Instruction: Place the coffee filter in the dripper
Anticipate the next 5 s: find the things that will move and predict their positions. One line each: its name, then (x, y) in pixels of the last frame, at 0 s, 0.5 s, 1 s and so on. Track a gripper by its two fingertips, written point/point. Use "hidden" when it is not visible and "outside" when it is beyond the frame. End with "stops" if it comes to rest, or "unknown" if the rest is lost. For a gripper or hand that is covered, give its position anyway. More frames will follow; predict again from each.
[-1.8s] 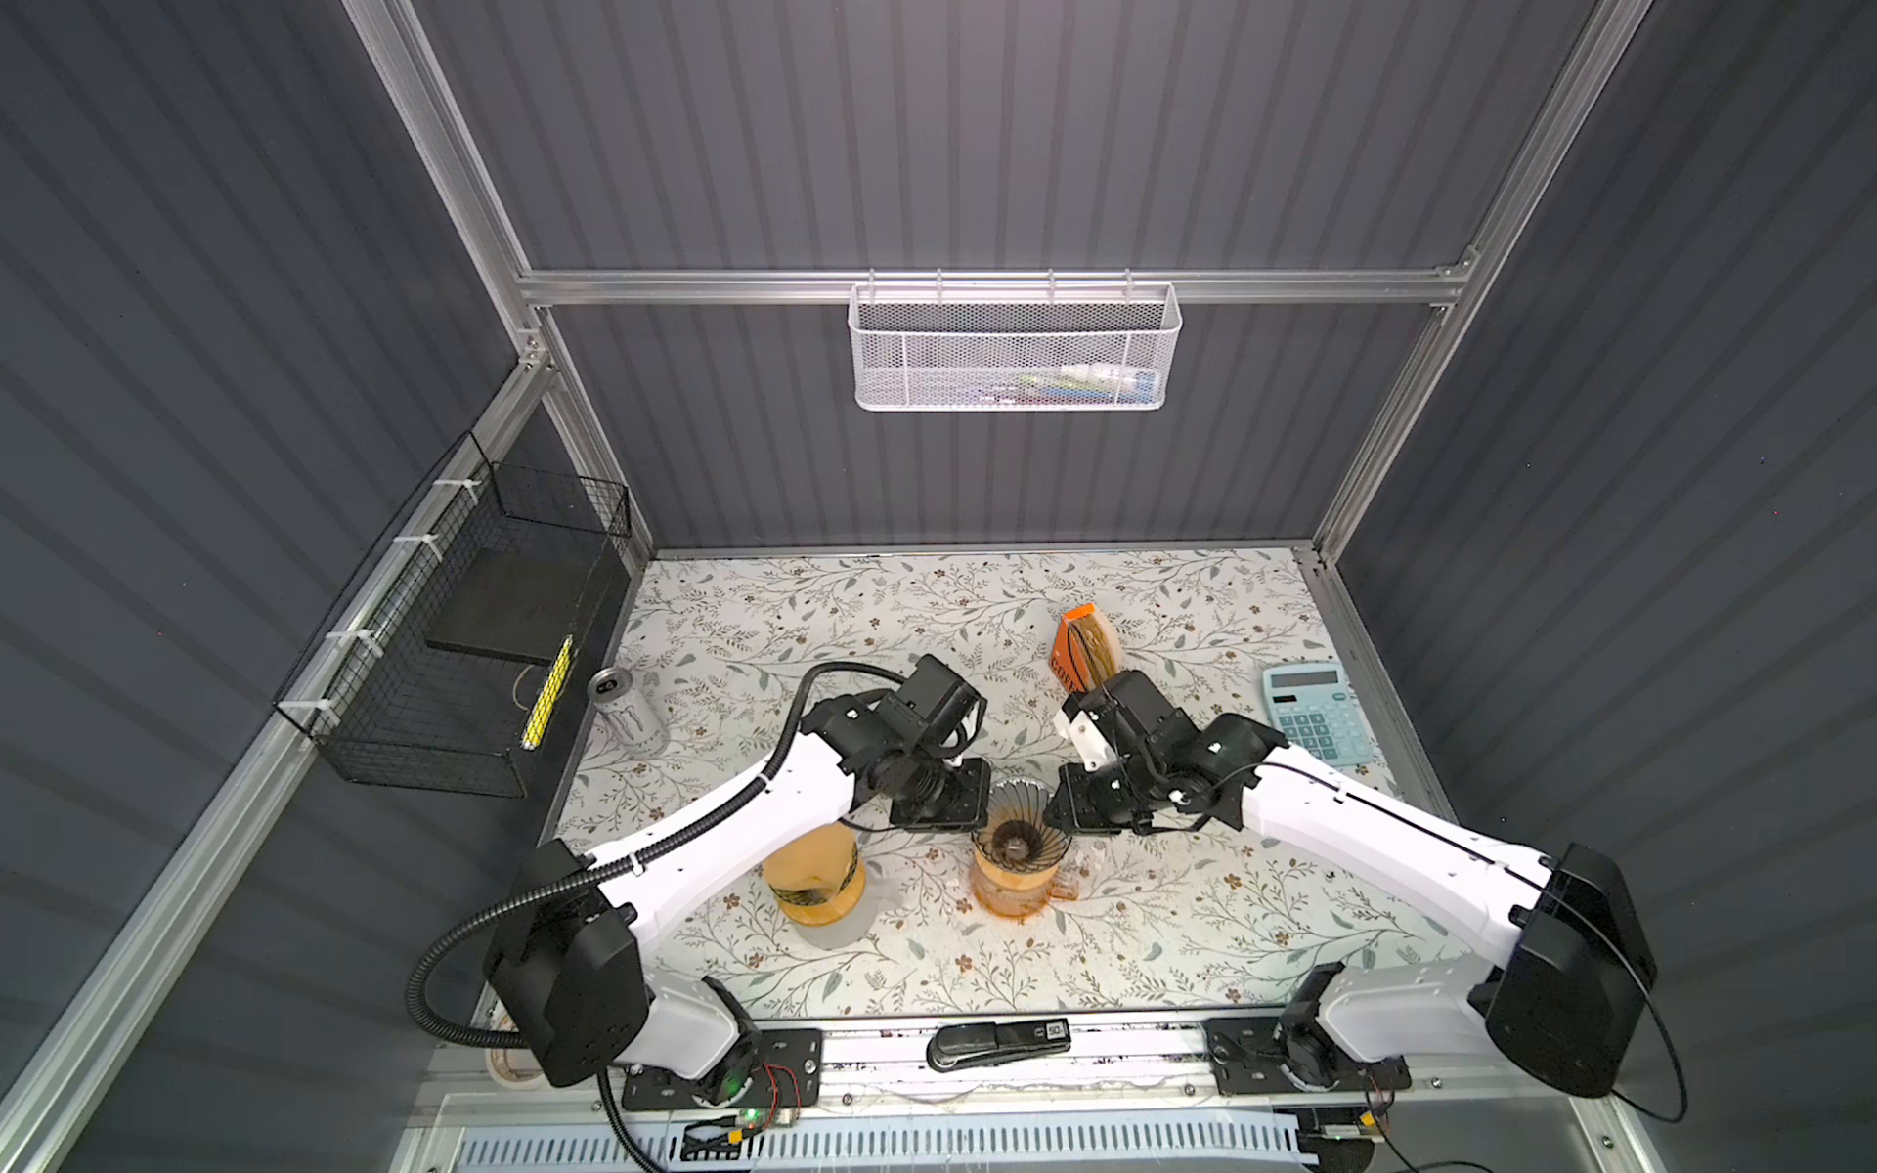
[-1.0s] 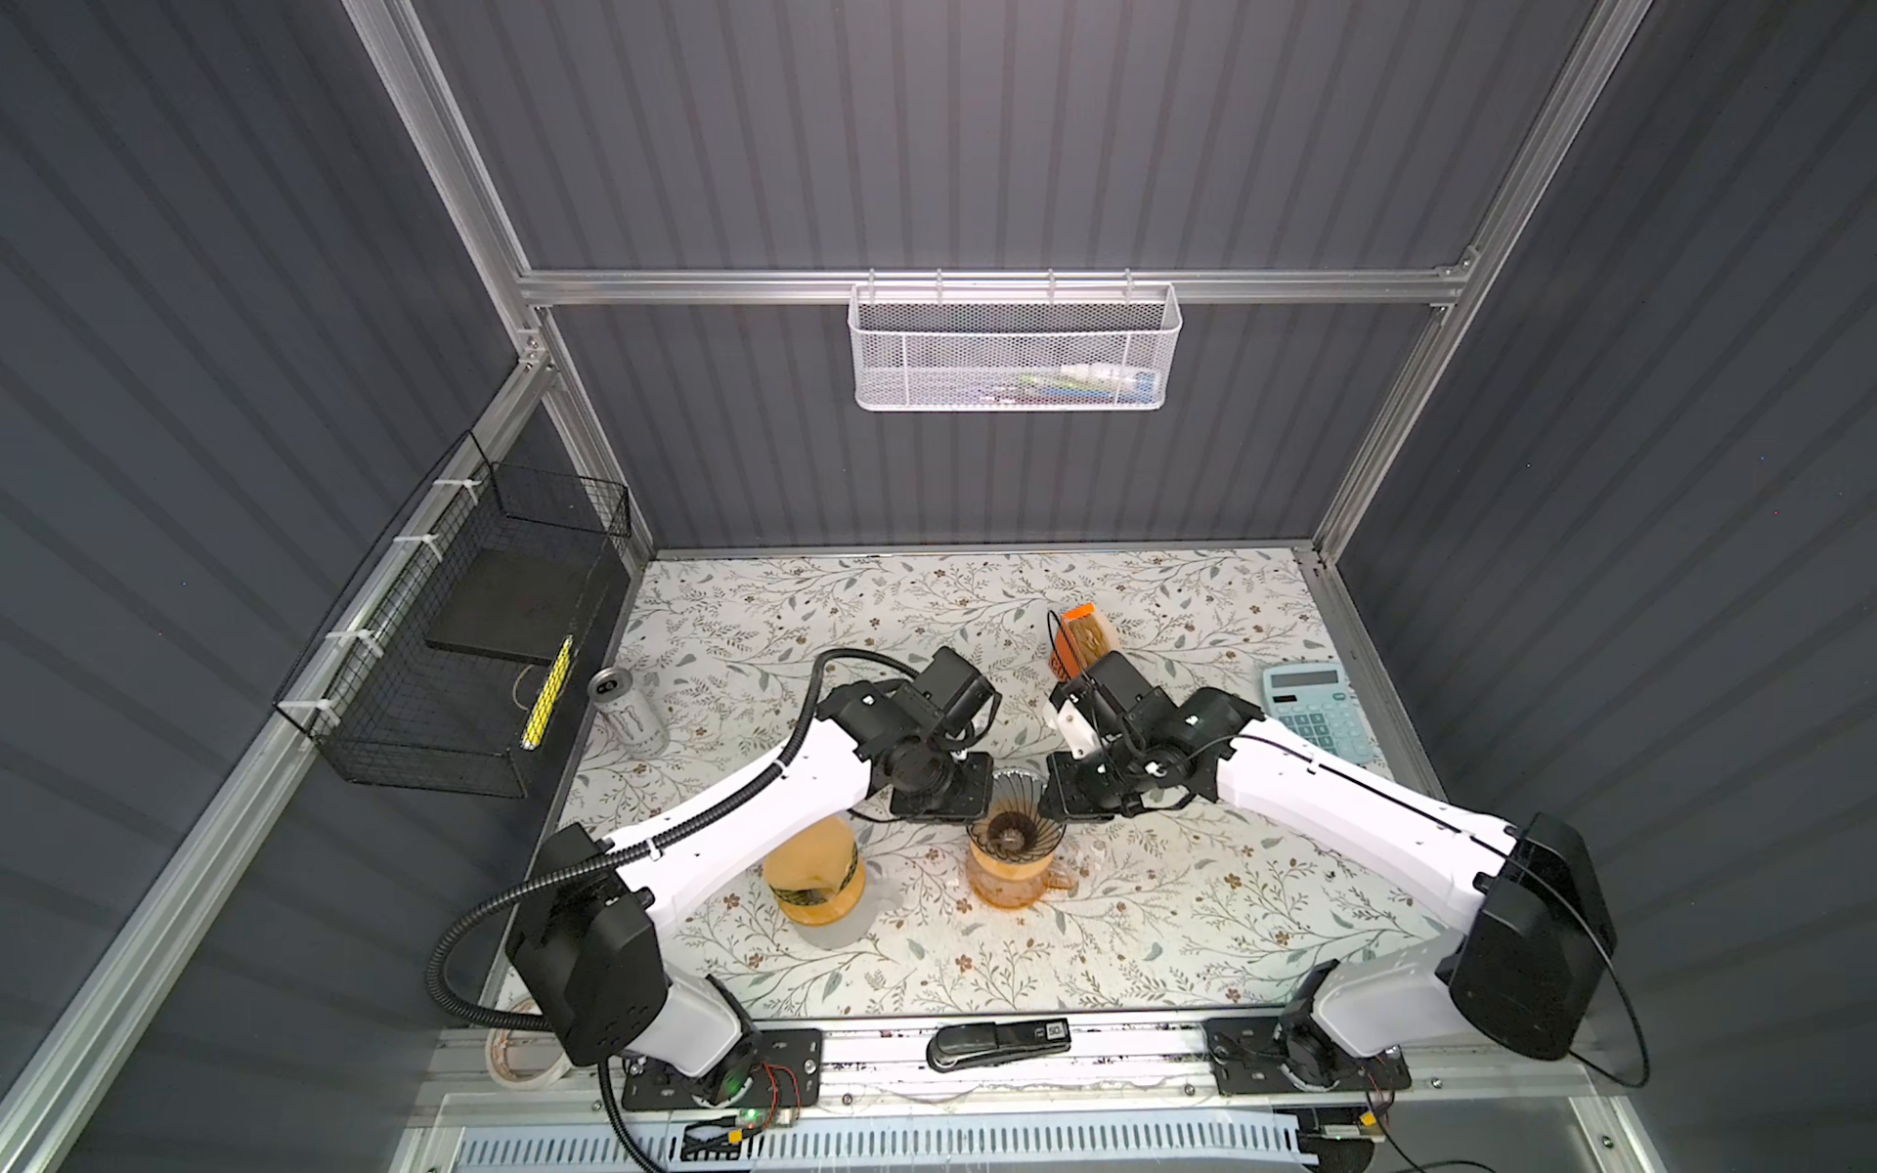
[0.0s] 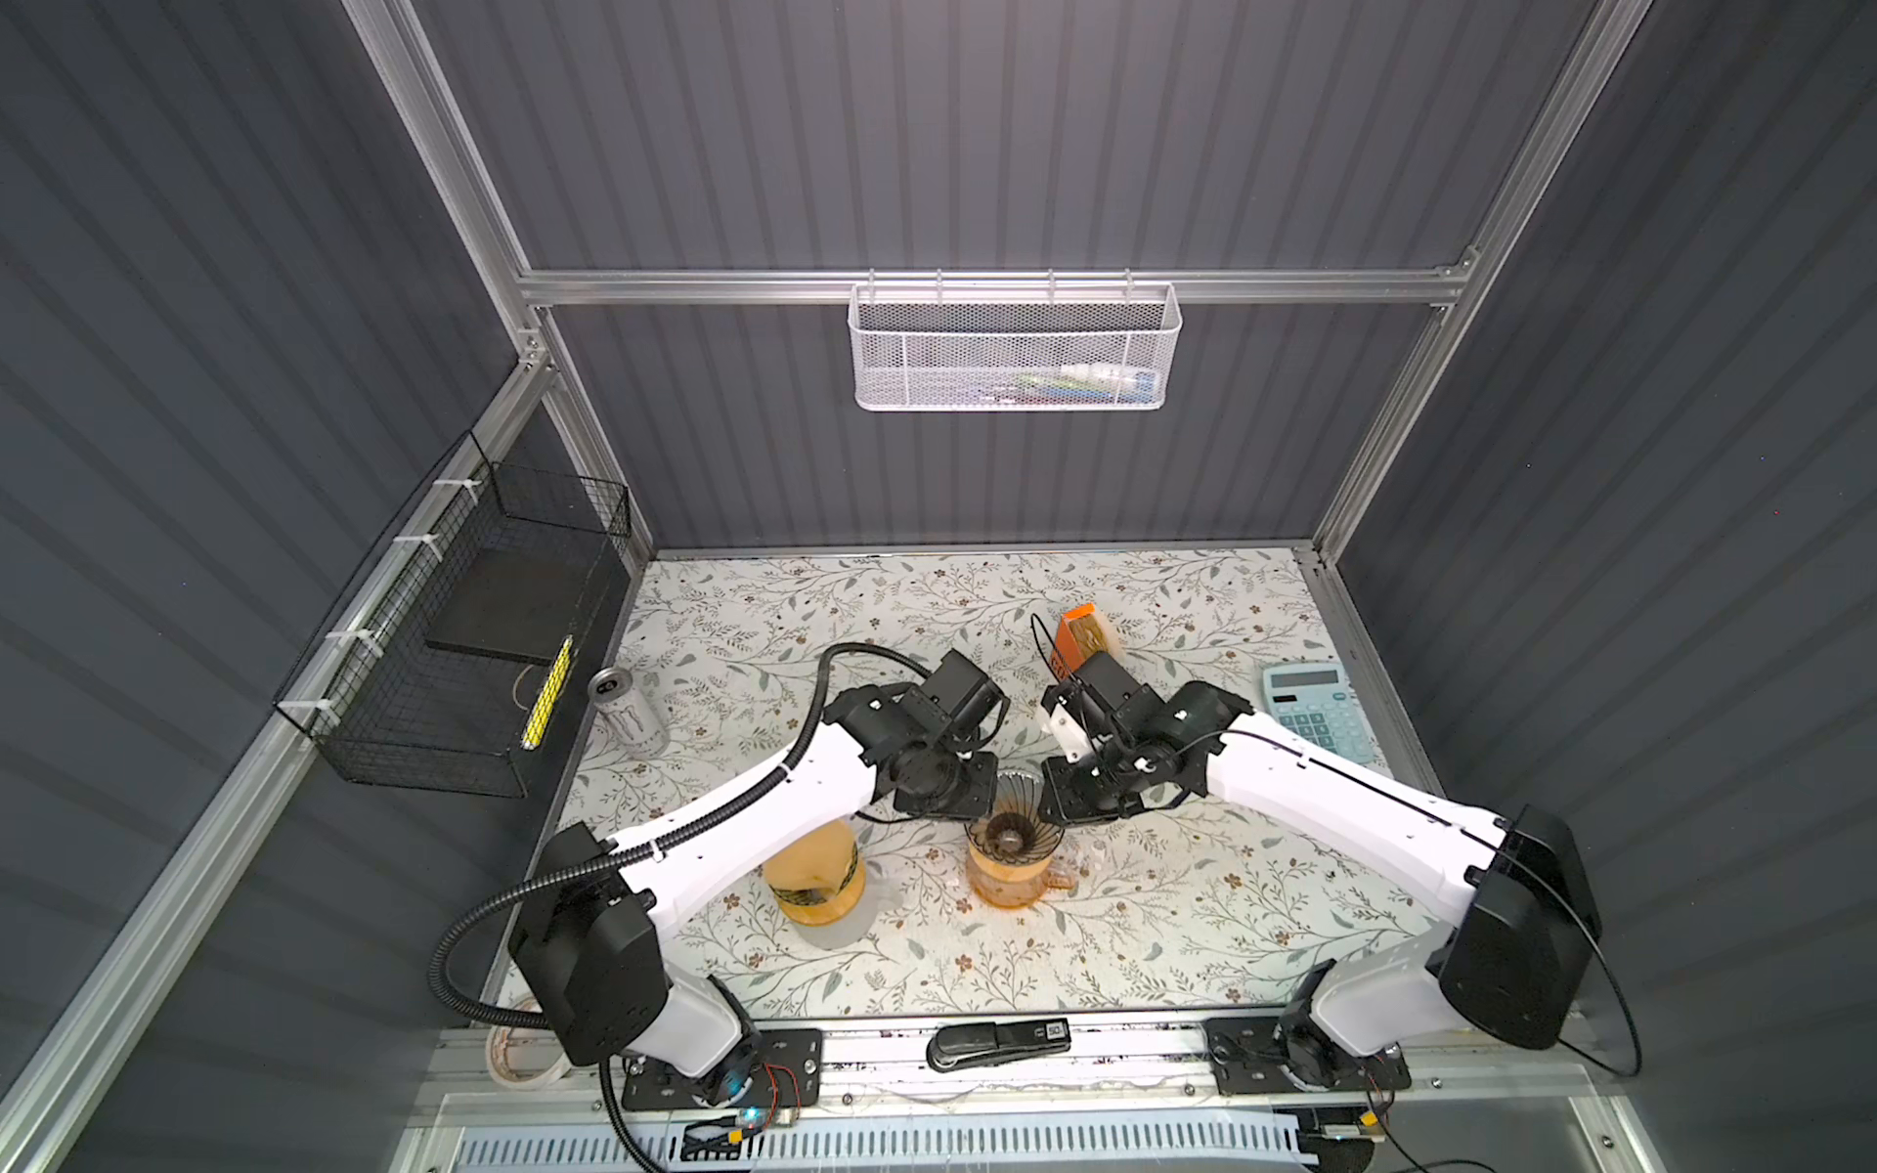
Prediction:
robot's left gripper: (969, 805)/(982, 806) (967, 801)/(983, 802) (971, 792)/(988, 793) (963, 768)/(983, 769) (953, 678)/(974, 675) (936, 653)/(960, 648) (931, 650)/(954, 644) stops
robot's right gripper: (1041, 816)/(1052, 815) (1038, 802)/(1054, 800) (1047, 794)/(1068, 791) (1086, 750)/(1108, 749) (1119, 704)/(1137, 706) (1097, 689)/(1113, 689) (1088, 687)/(1101, 686) stops

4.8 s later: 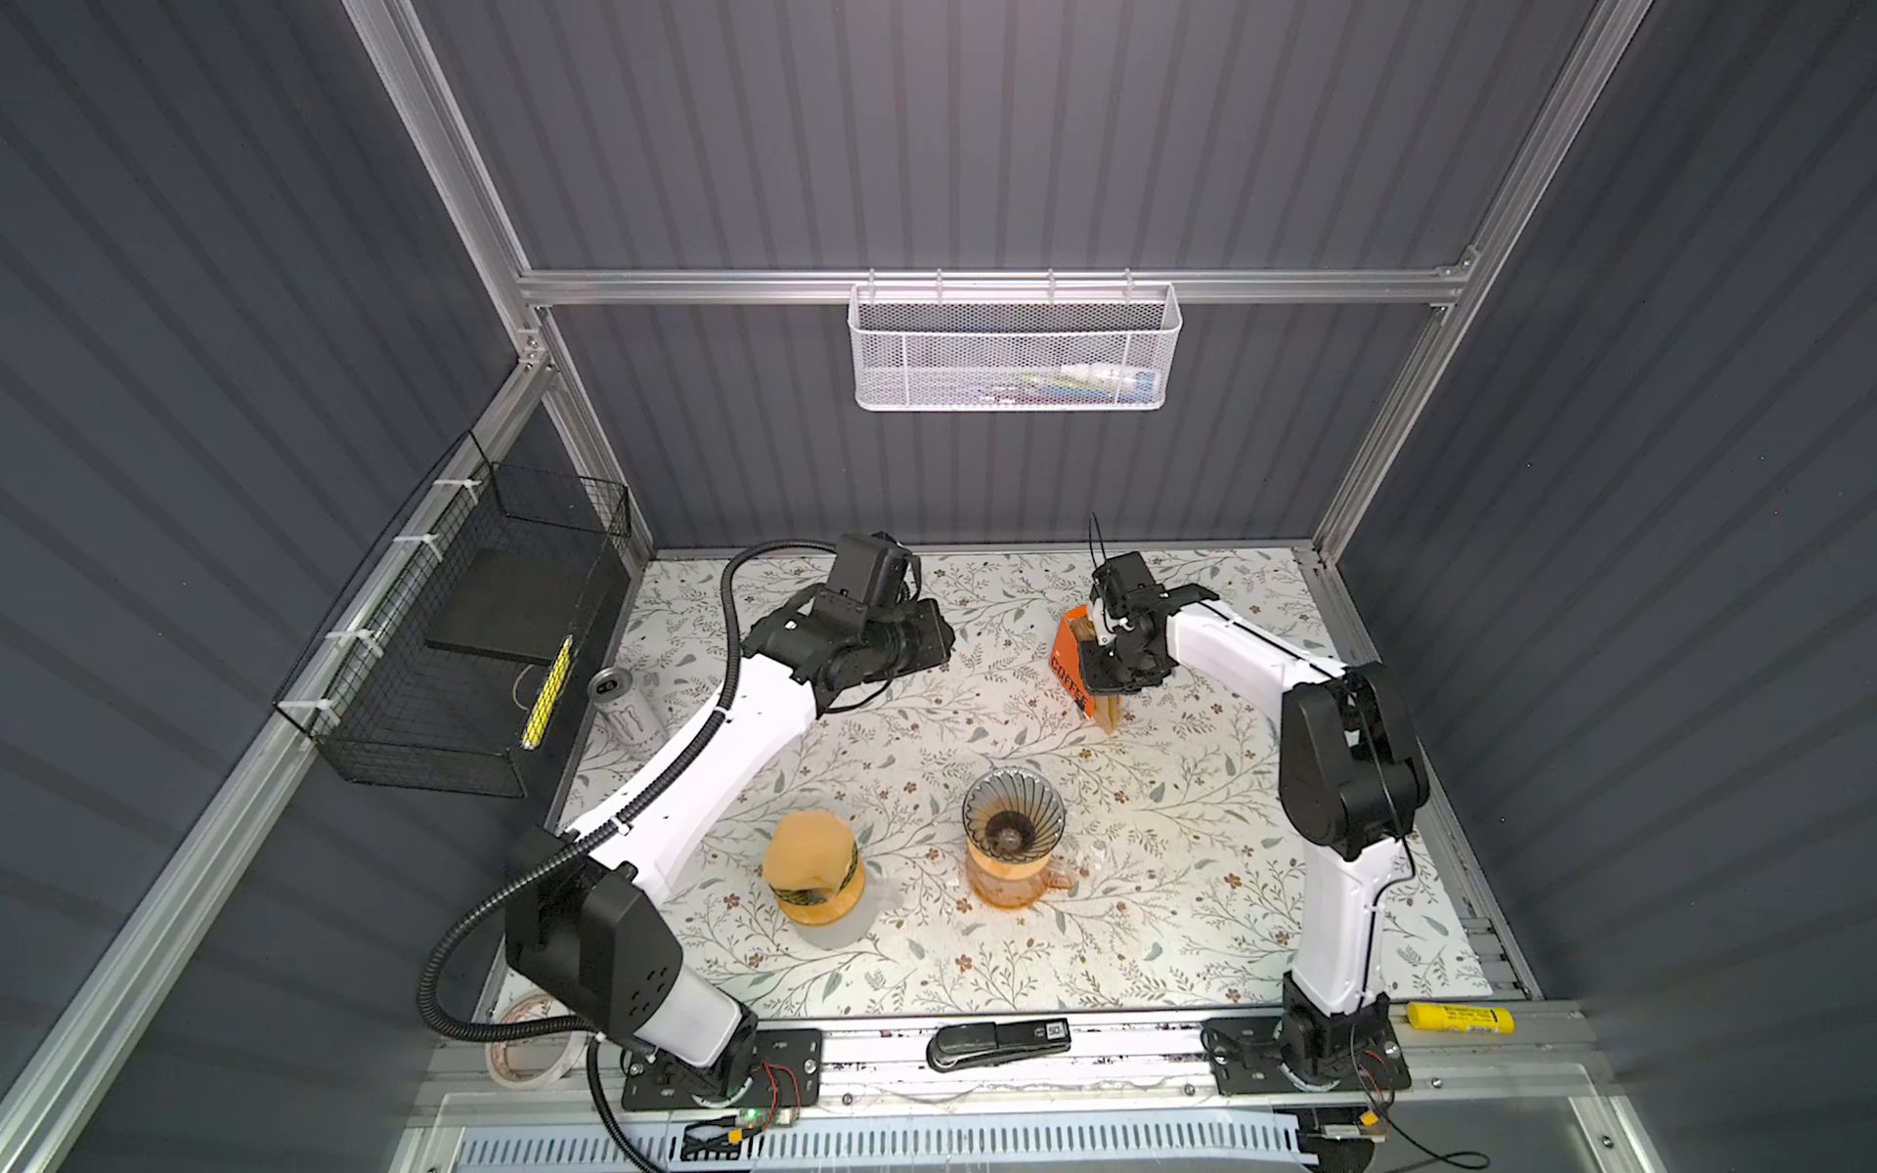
brown paper coffee filter: (1106, 674) (1106, 674) (1112, 681) (1120, 689) (1117, 699) (1090, 735) (1061, 821) (1042, 824) (1032, 816) stops
robot's left gripper: (930, 641)/(951, 635) (929, 640)/(950, 633) (930, 639)/(950, 632) (929, 640)/(950, 633) (917, 647)/(938, 641) (880, 682)/(902, 675) (852, 705)/(877, 697) (851, 706)/(875, 699) (854, 709)/(878, 702) (898, 714)/(916, 710) (1025, 739)/(1040, 739)
robot's right gripper: (1090, 687)/(1099, 686) (1094, 687)/(1095, 687) (1102, 679)/(1103, 679) (1113, 696)/(1113, 696) (1117, 703)/(1117, 703) (1090, 736)/(1090, 735) (1056, 816)/(1057, 815) (1033, 816)/(1033, 815) (1014, 807)/(1025, 800) (1042, 769)/(1055, 763) (1089, 771)/(1102, 769)

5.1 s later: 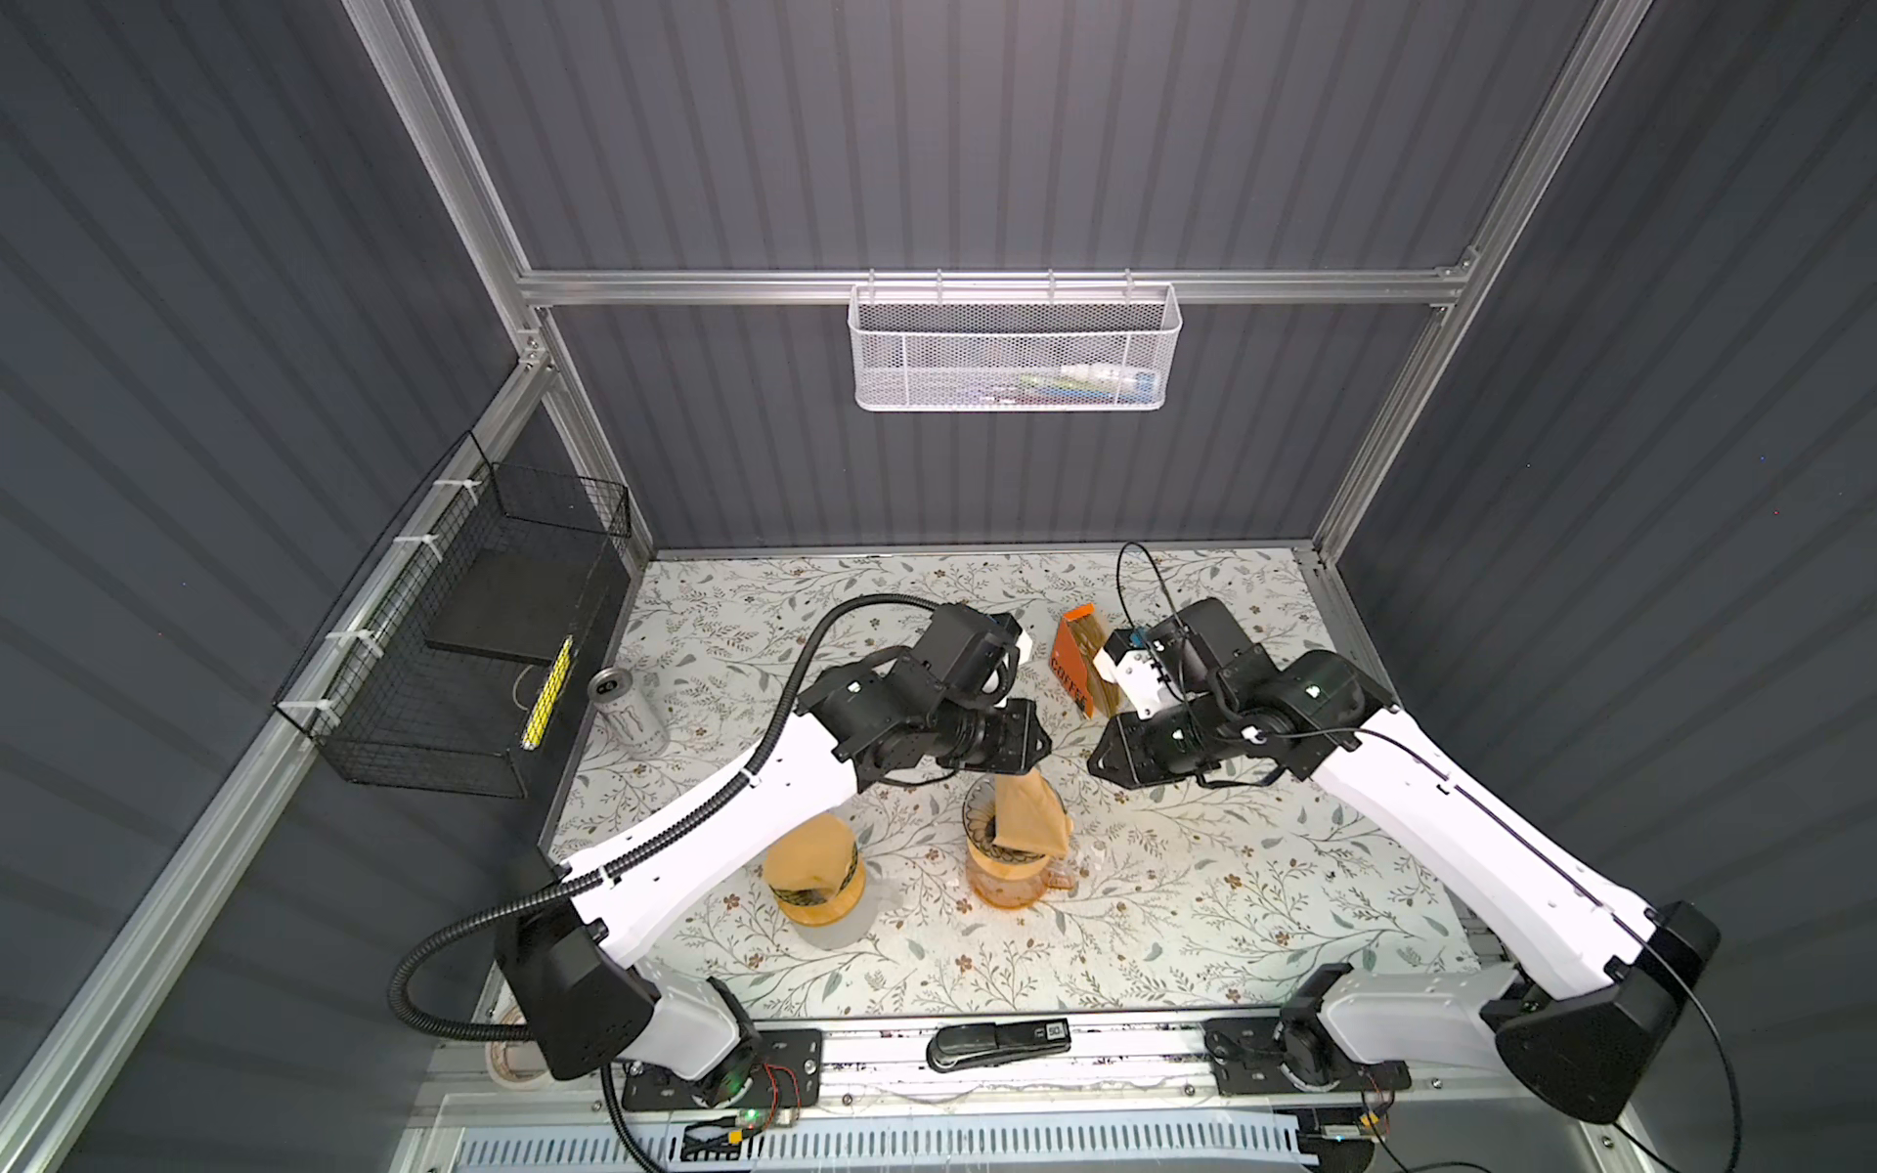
robot's left gripper: (1035, 747)/(1050, 748) (1026, 790)/(1041, 791) (1013, 796)/(1028, 797) (1007, 804)/(1021, 804) (1002, 806)/(1014, 806) (987, 817)/(994, 817) stops
robot's right gripper: (1089, 768)/(1103, 766) (1073, 774)/(1085, 772) (1041, 782)/(1055, 778) (1026, 792)/(1040, 788) (1031, 790)/(1037, 788) (1041, 785)/(1042, 785) (1045, 785)/(1045, 785) (1047, 787)/(1047, 786) (1043, 785)/(1052, 782) (1040, 791)/(1048, 787) (1049, 817)/(1056, 814)

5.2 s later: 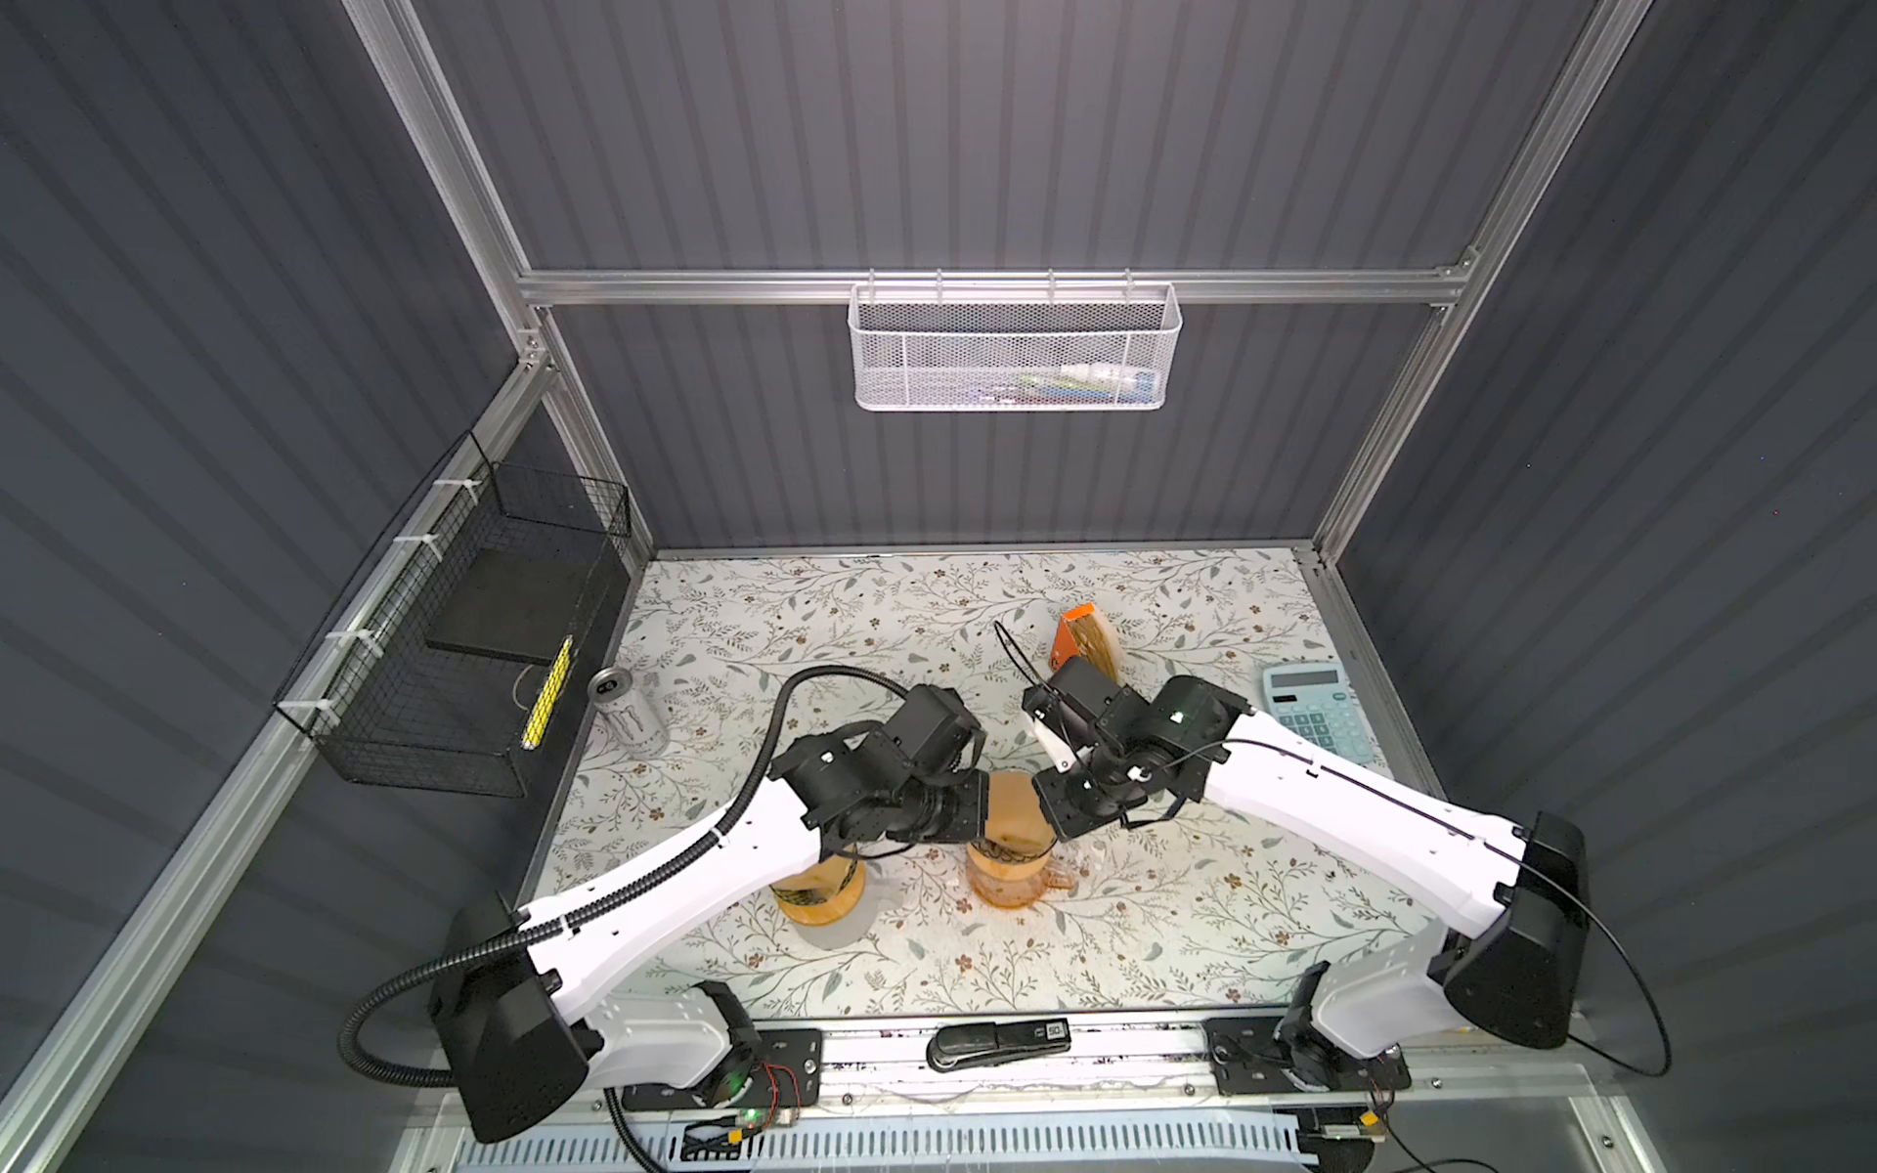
robot's right gripper: (1049, 818)/(1056, 814) (1050, 816)/(1057, 813) (1048, 816)/(1057, 813) (1045, 806)/(1059, 800) (1045, 801)/(1051, 798) (1043, 813)/(1047, 811) (1045, 813)/(1049, 812) (1044, 816)/(1048, 813) (1042, 811)/(1047, 809) (1035, 797)/(1039, 795) (1019, 777)/(1023, 775)

